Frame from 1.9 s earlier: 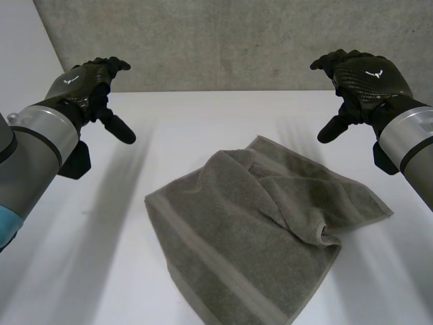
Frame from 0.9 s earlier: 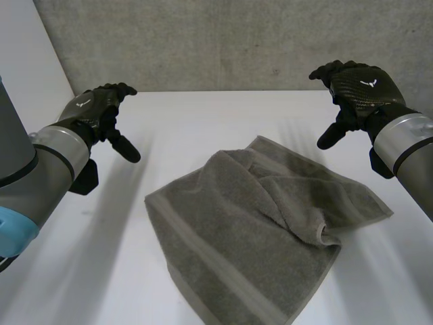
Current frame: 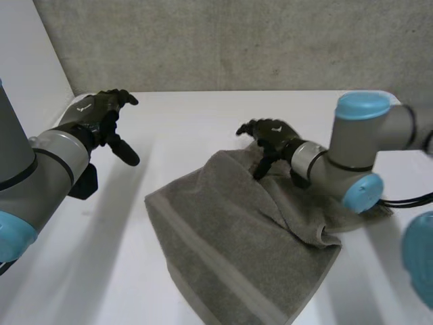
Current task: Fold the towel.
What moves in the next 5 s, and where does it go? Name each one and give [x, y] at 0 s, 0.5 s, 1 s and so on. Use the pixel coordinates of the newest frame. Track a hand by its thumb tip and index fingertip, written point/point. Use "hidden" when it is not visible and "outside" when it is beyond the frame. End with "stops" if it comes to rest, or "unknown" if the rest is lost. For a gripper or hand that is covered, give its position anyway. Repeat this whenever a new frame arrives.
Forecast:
gray towel: [256, 226] [256, 226] [256, 226] [255, 224] [251, 181] [247, 119] [260, 112] [233, 190] stops
left hand: [136, 162]/[136, 102] [141, 163]/[142, 102] [152, 186]/[159, 127] [158, 193]/[167, 134] [155, 133]/[162, 91] [152, 53]/[157, 36] [158, 90]/[168, 73] [157, 205]/[167, 192] [150, 205]/[162, 192] [139, 195]/[151, 181] [146, 210]/[156, 195]
right hand: [256, 177]/[237, 133] [258, 128]/[252, 124] [252, 153]/[245, 138] [248, 157]/[240, 142] [275, 108]/[267, 97] [316, 49]/[307, 35] [284, 87]/[269, 68] [301, 214]/[279, 183] [321, 192]/[293, 167] [310, 209]/[288, 189] [336, 200]/[315, 181]

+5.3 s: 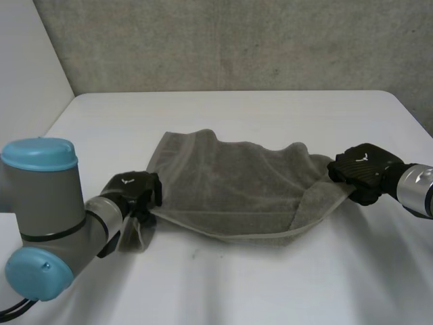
gray towel: [233, 190] [244, 146] [235, 133] [231, 167] [231, 182] [233, 196] [226, 104] [226, 134] [232, 170] [237, 193] [240, 195]
left hand: [151, 219]/[158, 204] [132, 132]/[141, 118] [125, 116]/[133, 104] [126, 179]/[134, 164] [117, 200]/[127, 184] [119, 213]/[131, 198] [100, 90]/[112, 82] [124, 149]/[135, 137] [125, 206]/[138, 190] [111, 227]/[124, 212] [121, 183]/[132, 167]
right hand: [352, 195]/[332, 176] [356, 126]/[338, 107] [336, 128]/[320, 108] [317, 198]/[301, 177] [330, 213]/[311, 192] [347, 222]/[326, 204] [364, 105]/[349, 89] [336, 155]/[316, 135] [348, 212]/[326, 190] [366, 261]/[338, 240] [358, 211]/[336, 192]

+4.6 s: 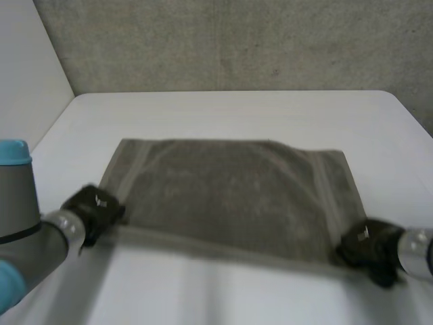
gray towel: [238, 199] [241, 193] [237, 194] [237, 194] [237, 194] [234, 191] [274, 198] [214, 199] [212, 202] [215, 202] [198, 205]
left hand: [108, 232]/[122, 217] [124, 171]/[135, 154] [133, 163]/[152, 129] [127, 163]/[152, 115] [112, 158]/[131, 112] [121, 175]/[144, 126] [111, 180]/[137, 127] [104, 175]/[126, 114] [143, 177]/[168, 117] [164, 229]/[183, 173] [114, 186]/[128, 122]
right hand: [369, 272]/[340, 252] [356, 196]/[336, 176] [346, 176]/[320, 137] [358, 219]/[332, 167] [363, 247]/[337, 200] [363, 215]/[350, 192] [430, 179]/[412, 149] [160, 224]/[139, 204] [239, 207]/[208, 152] [290, 217]/[275, 193] [183, 239]/[164, 218]

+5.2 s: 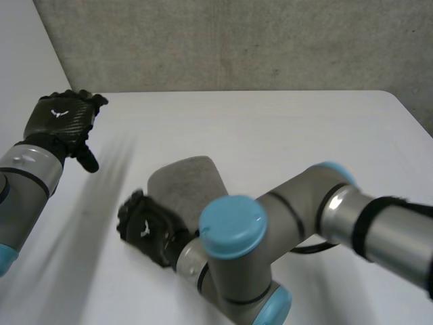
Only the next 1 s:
left hand: [94, 169]/[106, 102] [170, 195]/[177, 141] [158, 223]/[164, 174]
right hand: [141, 247]/[120, 228] [221, 207]/[196, 150] [227, 211]/[204, 159]

